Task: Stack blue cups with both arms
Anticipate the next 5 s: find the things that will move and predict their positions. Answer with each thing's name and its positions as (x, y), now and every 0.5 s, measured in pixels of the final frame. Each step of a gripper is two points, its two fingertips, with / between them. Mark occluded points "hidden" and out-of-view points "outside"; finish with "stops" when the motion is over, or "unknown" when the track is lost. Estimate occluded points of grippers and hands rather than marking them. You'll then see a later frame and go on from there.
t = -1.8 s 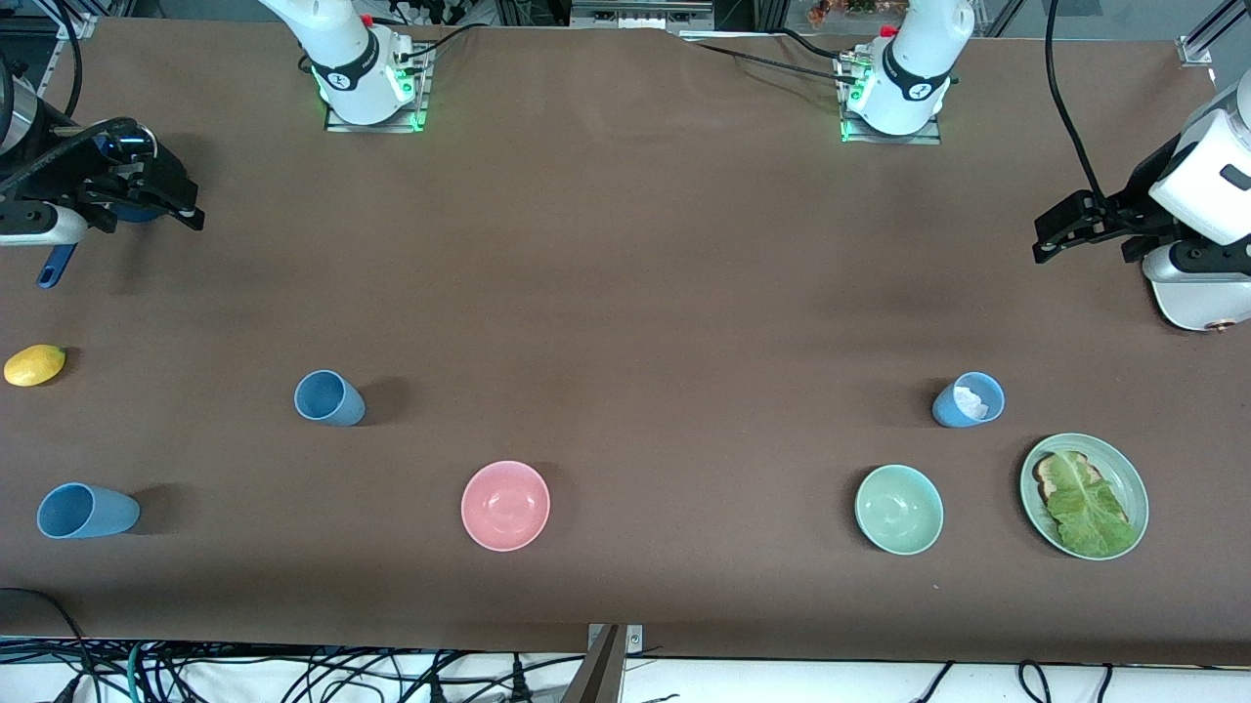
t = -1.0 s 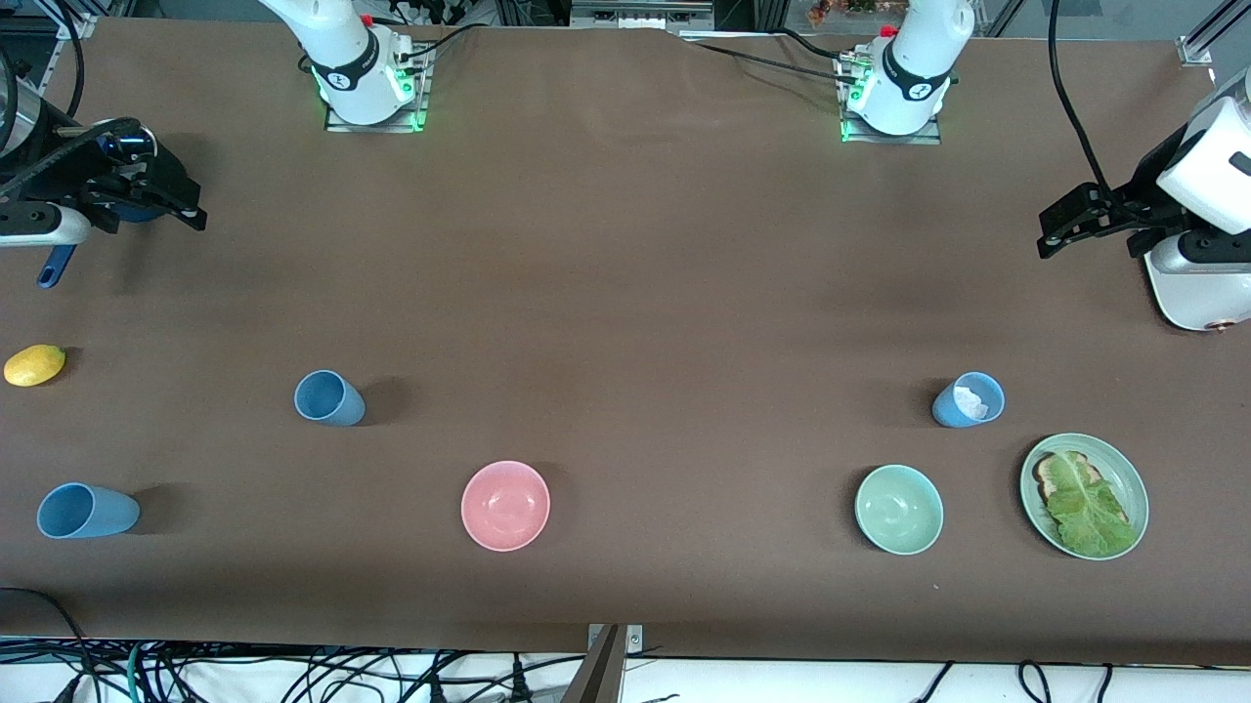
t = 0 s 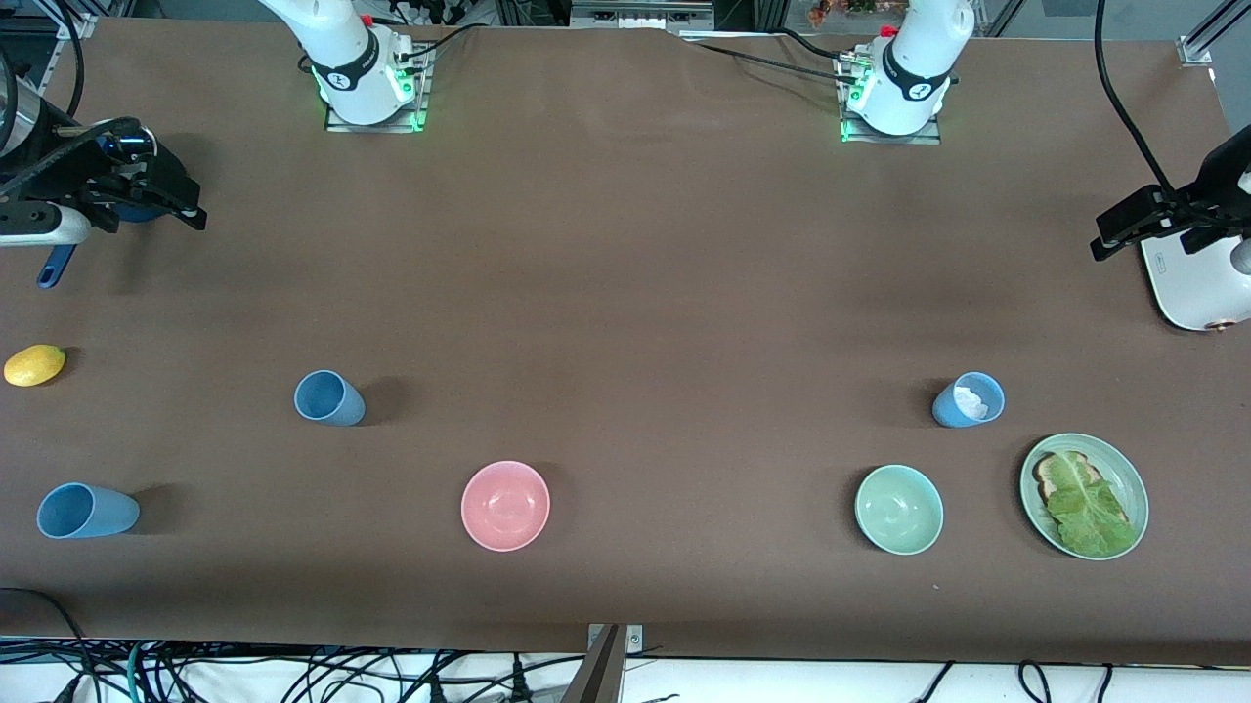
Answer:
robot's left gripper: (1097, 251)/(1181, 245) (1097, 251)/(1181, 245) (1098, 251)/(1182, 245) (1098, 251)/(1182, 245) (1098, 251)/(1182, 245) (1097, 251)/(1182, 245) (1097, 251)/(1181, 246) (1109, 284)/(1190, 283) (1069, 336)/(1141, 337) (1045, 365)/(1113, 366) (1010, 389)/(1072, 390)
robot's right gripper: (120, 225)/(200, 223) (120, 225)/(200, 223) (120, 225)/(200, 223) (121, 225)/(200, 223) (122, 224)/(202, 222) (123, 224)/(203, 222) (126, 224)/(205, 222) (137, 237)/(214, 234) (177, 301)/(248, 300) (209, 351)/(275, 350) (230, 372)/(291, 371)

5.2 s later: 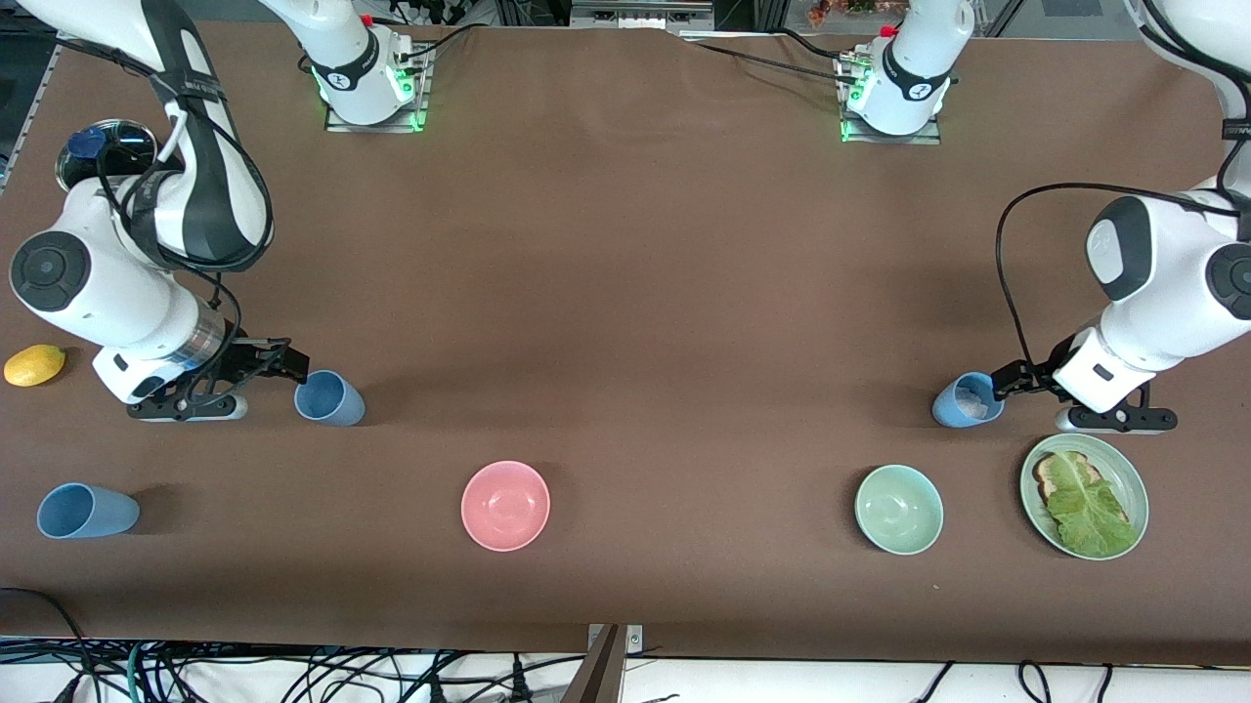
blue cup with white contents: (968, 400) (968, 400) (968, 400) (969, 403) (972, 408) (976, 414) (971, 405) (919, 380) (840, 360) (760, 339) (701, 348)
robot's left gripper: (999, 395)/(1059, 396) (986, 402)/(1044, 404) (981, 406)/(1037, 409) (971, 417)/(1015, 420) (981, 422)/(993, 423) (988, 424)/(991, 424) (997, 417)/(1001, 417) (943, 382)/(946, 382) (853, 361)/(856, 361) (773, 338)/(776, 337) (718, 345)/(721, 344)
robot's right gripper: (240, 379)/(299, 378) (244, 387)/(299, 385) (252, 396)/(296, 394) (268, 401)/(299, 398) (278, 403)/(306, 401) (287, 404)/(307, 403) (292, 405)/(304, 404) (297, 405)/(300, 404) (297, 405)/(300, 405) (290, 410)/(293, 409) (269, 400)/(272, 400)

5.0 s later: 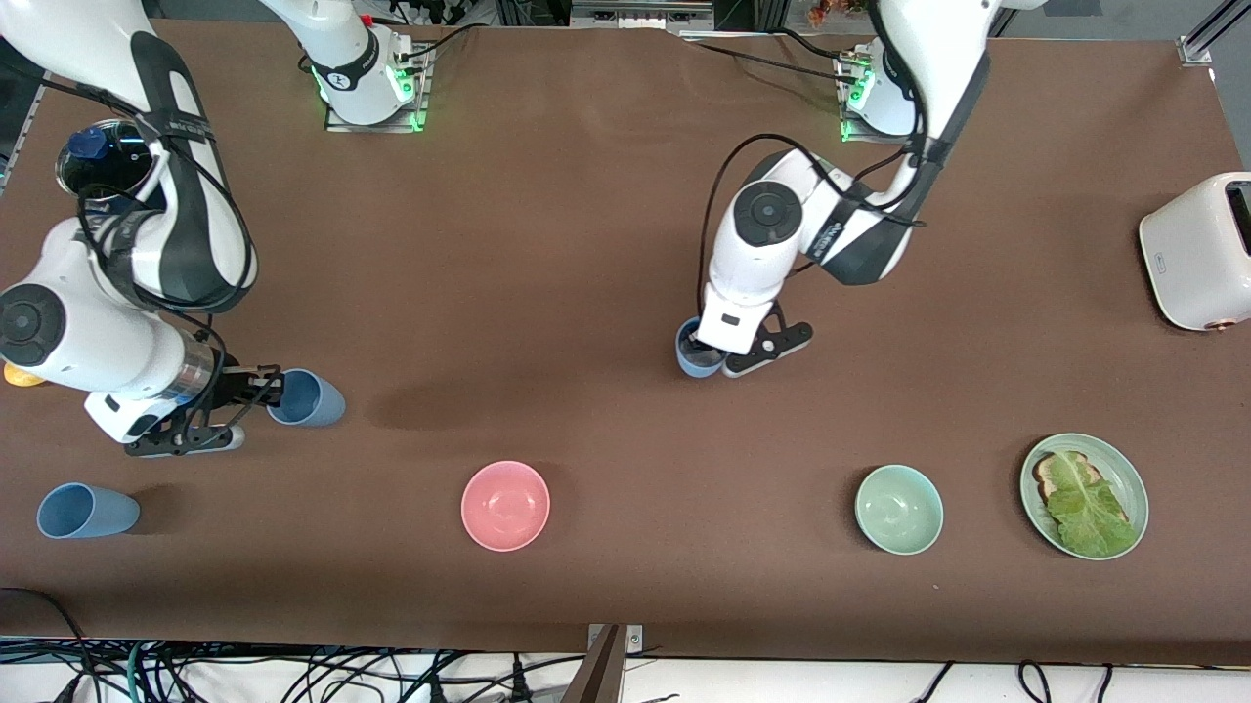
empty blue cup: (307, 398) (309, 380) (312, 362) (354, 345) (436, 322) (525, 313) (604, 319) (642, 332) (653, 341) stops
blue cup with white contents: (702, 348) (679, 356) (657, 365) stops
robot's left gripper: (720, 345)/(722, 344) (674, 354)/(677, 353) (667, 365)/(670, 364) (647, 379)/(676, 361) (674, 376)/(722, 348) (781, 365)/(841, 343) (936, 348)/(1007, 341) (1048, 333)/(1124, 339) (1076, 330)/(1152, 341) (1121, 318)/(1202, 330) (1120, 313)/(1202, 323)
robot's right gripper: (270, 401)/(273, 401) (232, 375)/(235, 375) (266, 363)/(270, 363) (292, 357)/(296, 357) (394, 327)/(397, 327) (494, 309)/(498, 309) (583, 314)/(587, 314) (613, 321)/(616, 321) (617, 337)/(620, 338) stops

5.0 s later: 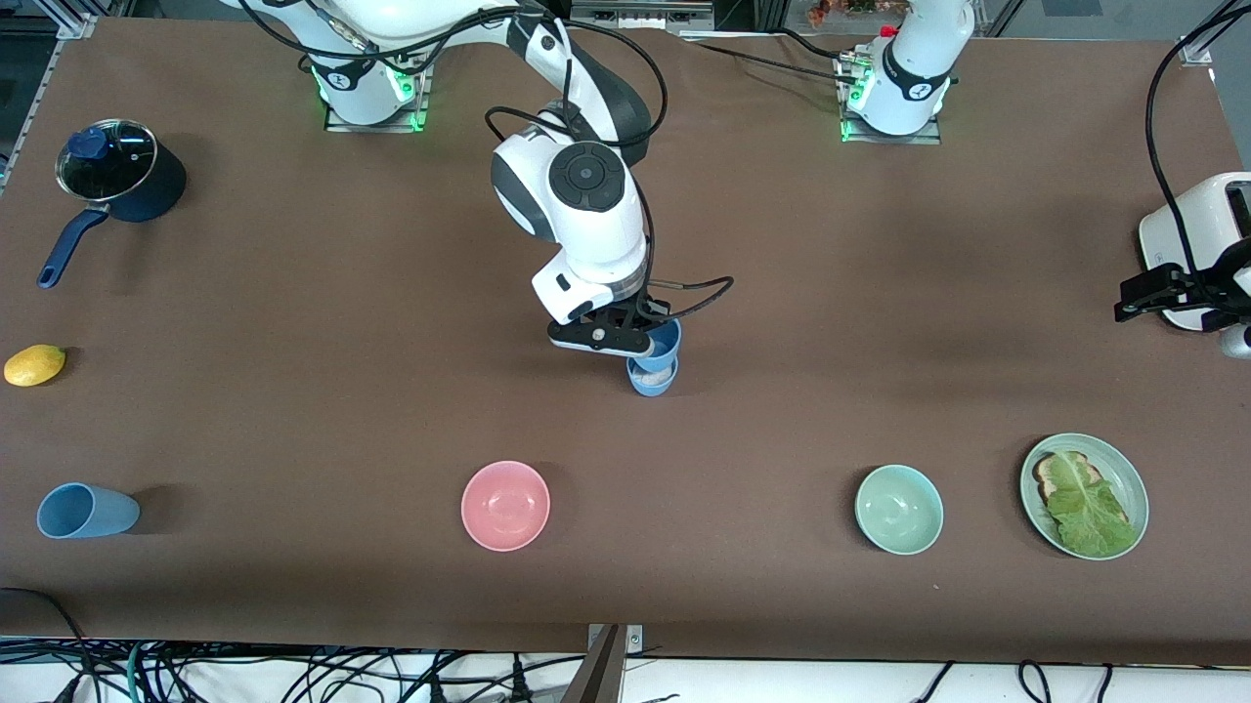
robot's left gripper: (1121, 313)/(1202, 323) (1090, 317)/(1170, 321) (1080, 305)/(1160, 308) (1084, 300)/(1164, 302) (1082, 297)/(1163, 300) (1086, 289)/(1167, 291) (1090, 281)/(1173, 283) (1083, 261)/(1167, 265) (1061, 252)/(1145, 255) stops
robot's right gripper: (624, 334)/(627, 335) (622, 338)/(625, 339) (613, 339)/(635, 342) (554, 347)/(611, 357) (410, 293)/(481, 302) (228, 213)/(308, 217) (131, 204)/(211, 206) (126, 211)/(205, 213) stops

